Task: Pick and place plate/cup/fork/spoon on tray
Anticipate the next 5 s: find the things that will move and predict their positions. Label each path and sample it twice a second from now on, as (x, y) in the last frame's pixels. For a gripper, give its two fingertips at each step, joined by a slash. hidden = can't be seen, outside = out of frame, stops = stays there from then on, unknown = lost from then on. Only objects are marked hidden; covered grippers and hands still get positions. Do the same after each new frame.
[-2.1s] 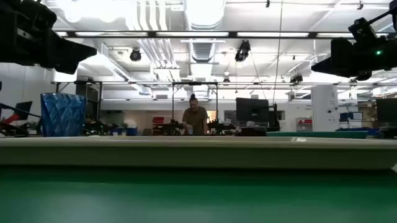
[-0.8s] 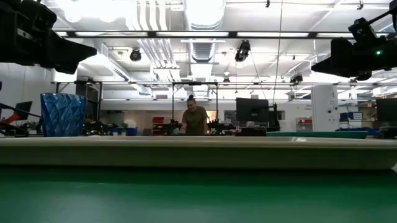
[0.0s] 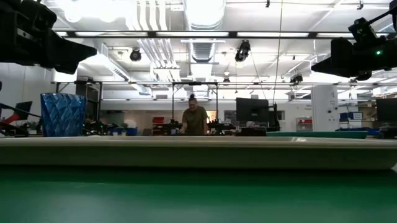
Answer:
robot's left gripper: (94, 52)/(94, 52) (94, 52)/(94, 52) (94, 52)/(94, 52) (94, 52)/(94, 52) (94, 51)/(94, 51) (92, 22)/(92, 22) (92, 16)/(92, 16) stops
robot's right gripper: (290, 82)/(292, 82) (290, 82)/(292, 82) (290, 82)/(292, 82) (289, 80)/(291, 81) (289, 80)/(291, 82) (283, 49)/(284, 52) (259, 33)/(260, 35) (245, 41)/(247, 43) (230, 71)/(232, 72) (238, 107)/(240, 108) (245, 113)/(252, 114)

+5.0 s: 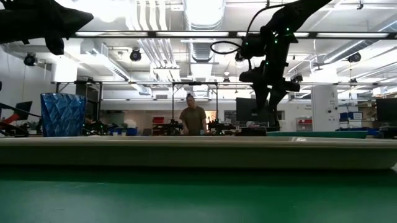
teal plate: (317, 136) (317, 136) (317, 136) (317, 135) (302, 125) (278, 111) (245, 90) (209, 78) (190, 87) (180, 106) (171, 125)
robot's left gripper: (89, 16)/(89, 16) (89, 17)/(89, 16) (89, 17)/(89, 17) (89, 17)/(89, 17) (89, 17)/(89, 17) (91, 18)/(91, 18) (93, 21)/(93, 21) stops
robot's right gripper: (245, 113)/(252, 114) (249, 131)/(259, 130) (253, 144)/(263, 142) (257, 143)/(261, 142) (264, 137)/(265, 137) (243, 109)/(243, 109) (220, 82)/(220, 82) (197, 67)/(197, 67) (178, 92)/(178, 92) (168, 111)/(168, 111) (181, 147)/(181, 147)

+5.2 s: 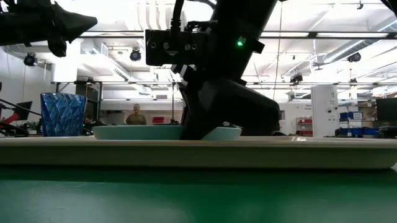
teal plate: (167, 133) (174, 134) stops
robot's right gripper: (182, 149)/(182, 149) (191, 152)/(191, 152) (192, 153)/(192, 153) (192, 154)/(192, 154) (192, 154)/(192, 153) (195, 157)/(192, 152) (202, 128)/(198, 124) (177, 95)/(176, 92) (158, 75)/(157, 74) (130, 85)/(131, 84) (153, 121)/(154, 121)

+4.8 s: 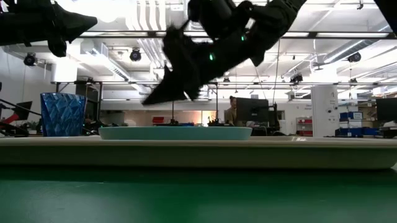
robot's left gripper: (95, 23)/(95, 23) (95, 23)/(95, 23) (95, 23)/(95, 23) (95, 23)/(95, 23) (95, 23)/(95, 23) (97, 25)/(97, 25) (104, 16)/(104, 16) (124, 20)/(124, 20) (140, 48)/(140, 48) (78, 72)/(78, 72) (73, 74)/(73, 74)
robot's right gripper: (143, 108)/(143, 109) (158, 124)/(159, 124) (166, 135)/(167, 135) (175, 146)/(176, 146) (167, 139)/(167, 138) (170, 98)/(171, 98) (192, 43)/(192, 44) outside (222, 13)/(222, 13) outside outside

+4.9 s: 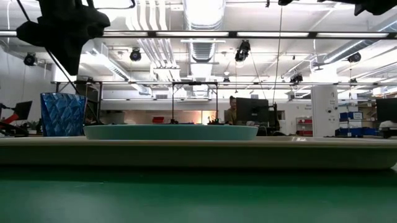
blue faceted cup: (63, 116) (63, 116) (63, 116) (63, 116) (63, 116) (63, 116) (62, 116) (61, 116) (61, 116) (57, 116) (65, 104)
robot's left gripper: (76, 74)/(76, 74) (66, 69)/(69, 67) (64, 84)/(72, 83) (67, 87)/(74, 87) (69, 86)/(75, 87) (63, 96)/(67, 98) (66, 97)/(70, 99) (67, 87)/(72, 87) (62, 97)/(67, 98) (60, 104)/(62, 104) (73, 90)/(73, 90)

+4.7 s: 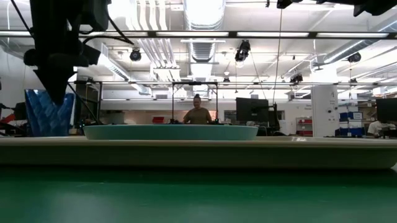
blue faceted cup: (50, 115) (79, 94) (109, 73) (112, 90) (117, 105) (130, 110) (133, 108) (131, 111) (129, 114) (126, 115) (125, 115)
robot's left gripper: (61, 102)/(61, 102) (88, 64)/(88, 64) (118, 52)/(118, 52) (120, 78)/(120, 78) (129, 94)/(129, 94) (142, 95)/(142, 95) (138, 93)/(138, 93) (135, 95)/(135, 95) (132, 104)/(132, 104) (131, 103)/(132, 104) (127, 84)/(127, 84)

